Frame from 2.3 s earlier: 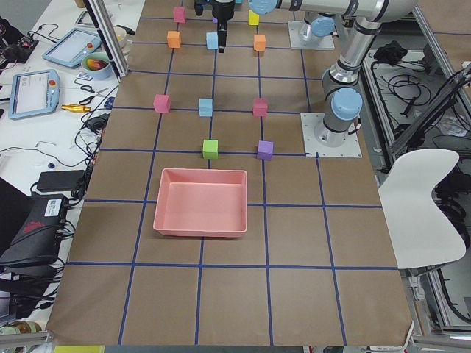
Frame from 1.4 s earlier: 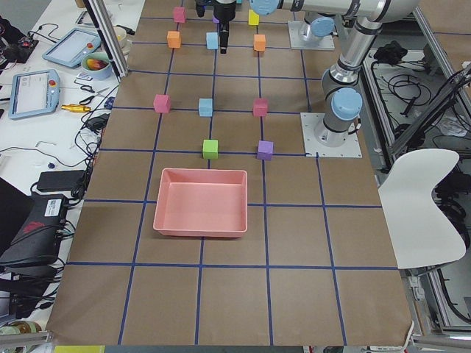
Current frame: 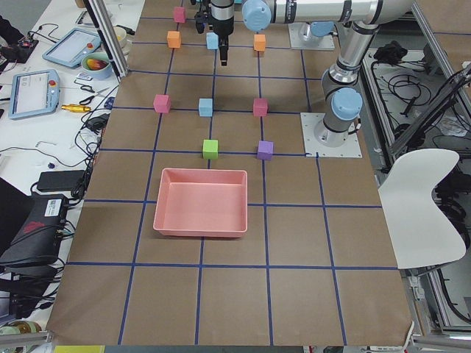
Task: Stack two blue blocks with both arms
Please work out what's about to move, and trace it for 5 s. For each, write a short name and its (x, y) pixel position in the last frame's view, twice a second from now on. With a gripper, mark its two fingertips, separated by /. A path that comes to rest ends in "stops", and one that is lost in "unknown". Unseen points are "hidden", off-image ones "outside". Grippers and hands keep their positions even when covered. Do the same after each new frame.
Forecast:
light blue block: (205, 107) (205, 107) (205, 107) (205, 107) (205, 107) (205, 107) (205, 107) (206, 100) (207, 88) (218, 71) (229, 60)
light blue block: (212, 40) (212, 40) (212, 40) (212, 40) hidden hidden hidden hidden (234, 71) stops
robot's left gripper: (223, 68)/(223, 53) (216, 88)/(216, 74) (207, 104)/(208, 90) (207, 109)/(208, 96) (207, 112)/(208, 99) (206, 113)/(207, 100) (206, 112)/(207, 102) (200, 107)/(201, 100) (204, 94)/(205, 87) (218, 74)/(218, 67) (230, 62)/(231, 56)
robot's right gripper: (212, 32)/(212, 22) (211, 44)/(212, 36) (212, 47)/(212, 38) (212, 47)/(213, 41) (218, 61)/(220, 54) (226, 71)/(227, 64) (232, 75)/(232, 69) (233, 76)/(233, 67) (220, 59)/(222, 49) (217, 23)/(218, 14) (225, 4)/outside

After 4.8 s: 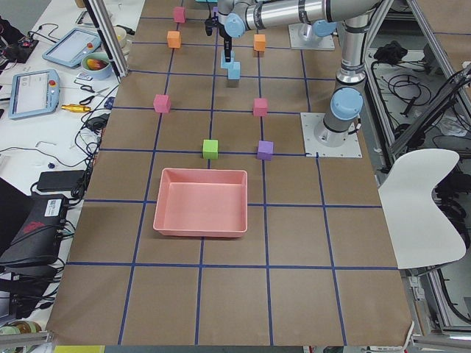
robot's left gripper: (228, 63)/(228, 57) (234, 62)/(234, 56) (235, 65)/(235, 59) (235, 65)/(235, 60) (233, 63)/(233, 57) (232, 64)/(232, 58) (233, 65)/(233, 59) (233, 63)/(233, 52) (229, 57)/(229, 44) (224, 55)/(226, 41) (213, 55)/(216, 40)
robot's right gripper: (223, 9)/outside (225, 1)/outside outside outside outside stops

